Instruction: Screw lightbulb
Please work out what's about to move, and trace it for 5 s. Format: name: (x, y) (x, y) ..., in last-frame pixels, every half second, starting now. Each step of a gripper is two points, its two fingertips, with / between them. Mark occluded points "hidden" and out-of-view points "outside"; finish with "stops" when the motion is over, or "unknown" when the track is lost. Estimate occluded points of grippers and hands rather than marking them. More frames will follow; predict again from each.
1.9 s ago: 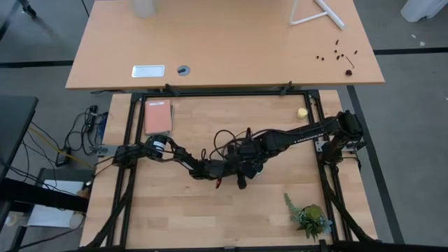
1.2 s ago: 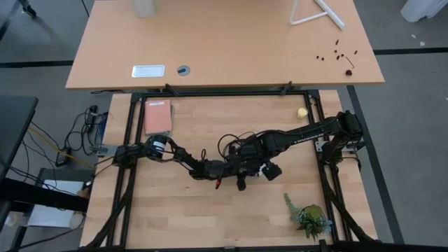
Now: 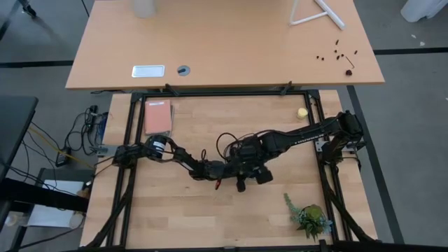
robot's right gripper: (254, 172)/(249, 160) (250, 171)/(256, 160) (253, 174)/(254, 159) (259, 176)/(248, 161) (260, 169)/(245, 160) (262, 166)/(249, 159) (260, 170)/(253, 160) (254, 171)/(256, 160) (252, 172)/(257, 162) (251, 171)/(257, 157) (255, 168)/(259, 152)

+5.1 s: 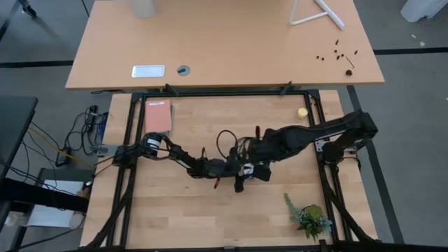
white light bulb: (257, 165) (257, 165) (257, 165) (257, 165) (256, 165) (252, 165) (247, 164) (237, 163) stops
round chrome lamp base: (254, 173) (254, 173) (254, 173) (254, 173) (253, 173) (250, 172) (245, 172) (237, 172) stops
coiled black power cord: (253, 148) (253, 148) (253, 148) (253, 148) (253, 148) (253, 148) (251, 148) (245, 149) stops
robot's left gripper: (254, 162)/(256, 172) (252, 162)/(253, 173) (235, 163)/(236, 175) (214, 158)/(216, 166) (222, 162)/(224, 170) (235, 166)/(238, 173) (235, 167)/(237, 175) (232, 163)/(236, 172) (233, 165)/(237, 177) (233, 164)/(236, 175) (230, 164)/(233, 175)
robot's right gripper: (256, 167)/(260, 150) (265, 165)/(270, 148) (270, 170)/(273, 153) (274, 169)/(276, 153) (271, 172)/(275, 157) (262, 167)/(267, 153) (252, 167)/(256, 153) (242, 168)/(246, 154) (244, 176)/(246, 162) (239, 175)/(241, 161) (236, 174)/(238, 162)

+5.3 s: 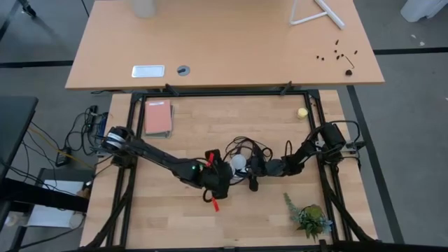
coiled black power cord: (246, 148) (246, 148) (246, 148) (239, 145) (231, 143) (225, 145) (220, 146) stops
robot's left gripper: (226, 163)/(229, 175) (230, 150)/(231, 163) (232, 150)/(231, 162) (228, 152)/(227, 166) (215, 145)/(214, 158) (208, 145)/(209, 159) (203, 156)/(205, 169) (204, 152)/(204, 169) (205, 155)/(203, 171) (208, 157)/(205, 172) (205, 159)/(203, 174)
robot's right gripper: (236, 171)/(237, 163) (236, 171)/(237, 163) (236, 170)/(237, 162) (226, 164)/(227, 156) (217, 160)/(217, 152) (209, 166)/(208, 158) (206, 172)/(205, 164) stops

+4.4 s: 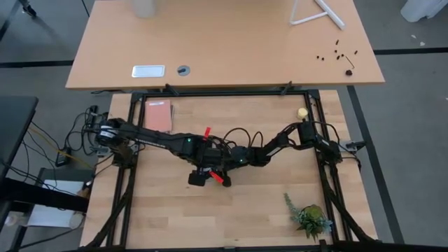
robot's left gripper: (208, 157)/(205, 172) (205, 159)/(203, 174) (205, 159)/(206, 171) (204, 163)/(212, 172) (205, 160)/(212, 177) (204, 157)/(202, 175) (211, 157)/(203, 173) (213, 158)/(202, 171) (216, 150)/(210, 166) (200, 152)/(199, 170) (197, 161)/(197, 179)

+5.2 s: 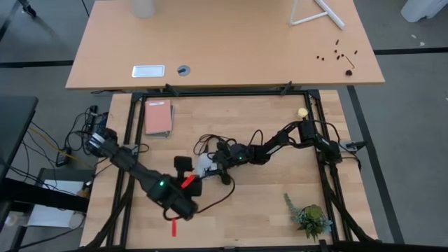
white light bulb: (206, 160) (209, 155) (211, 153) (213, 153) stops
round chrome lamp base: (206, 169) (210, 165) (212, 163) stops
coiled black power cord: (214, 146) (216, 143) (218, 143) (221, 142) (223, 142) stops
robot's left gripper: (194, 167)/(193, 185) (185, 171)/(187, 188) (179, 174)/(183, 190) (181, 175)/(187, 190) (191, 164)/(200, 177) (198, 167)/(207, 180) (198, 163)/(203, 176) (196, 160)/(198, 172) (197, 152)/(201, 163) (208, 154)/(213, 165) (215, 156)/(219, 165)
robot's right gripper: (207, 171)/(206, 162) (210, 170)/(209, 157) (214, 170)/(213, 156) (217, 169)/(216, 155) (218, 166)/(218, 152) (225, 161)/(225, 146) (230, 160)/(230, 145) (225, 155)/(225, 140) (220, 148)/(221, 132) (216, 146)/(217, 129) (218, 151)/(218, 134)

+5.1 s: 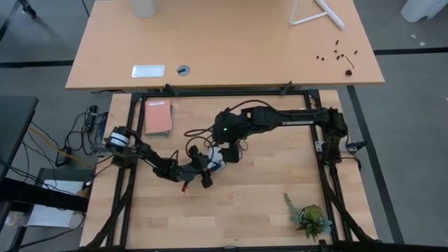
coiled black power cord: (226, 143) (227, 145) (230, 148) (231, 150) stops
robot's left gripper: (215, 156)/(219, 165) (217, 156)/(221, 166) (222, 159)/(227, 167) (223, 158)/(228, 167) (220, 157)/(225, 168) stops
robot's right gripper: (219, 152)/(219, 135) (221, 155)/(220, 139) (221, 156)/(221, 140) (223, 157)/(223, 140) (223, 156)/(223, 140) (222, 156)/(222, 140) (222, 156)/(222, 140) (219, 151)/(223, 136) (213, 149)/(220, 135) (210, 152)/(218, 139) (213, 162)/(219, 147)

